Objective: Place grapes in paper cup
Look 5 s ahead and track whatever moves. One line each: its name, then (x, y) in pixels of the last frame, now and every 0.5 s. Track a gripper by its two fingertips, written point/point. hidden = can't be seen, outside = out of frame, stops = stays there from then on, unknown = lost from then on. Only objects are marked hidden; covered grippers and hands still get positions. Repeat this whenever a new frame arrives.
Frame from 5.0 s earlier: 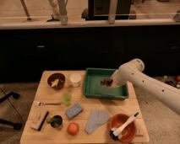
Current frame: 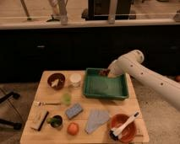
bunch of dark red grapes: (104, 73) (103, 73) (97, 74) (94, 72) (90, 71) (84, 72) (81, 73) (79, 74) (78, 74) (77, 74) (75, 75)
robot's right gripper: (108, 73)/(108, 71) (106, 73)/(106, 72) (101, 74)/(101, 72) (97, 73)/(97, 71) (93, 71)/(93, 69) (87, 72)/(87, 70) (84, 73)/(84, 72) (82, 74)/(81, 72) (81, 74)/(80, 72) (80, 73)/(79, 72) (79, 74)/(78, 73)

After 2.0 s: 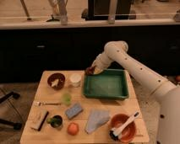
bunch of dark red grapes: (90, 71) (84, 72) (81, 73) (79, 74) (78, 74) (77, 74) stops
robot's right gripper: (93, 71)/(93, 69) (87, 72)/(87, 70) (84, 73)/(84, 72) (82, 74)/(81, 72) (81, 74)/(80, 72) (80, 73)/(79, 72) (79, 74)/(78, 73) (78, 74)/(77, 73) (78, 74)/(77, 73) (79, 75)/(78, 74) (79, 76)/(77, 75)

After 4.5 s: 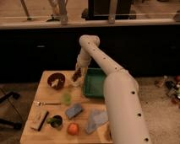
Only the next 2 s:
robot's right gripper: (79, 75)/(78, 74) (79, 76)/(77, 75) (78, 76)/(76, 75) (78, 76)/(75, 74) (83, 78)/(71, 70)

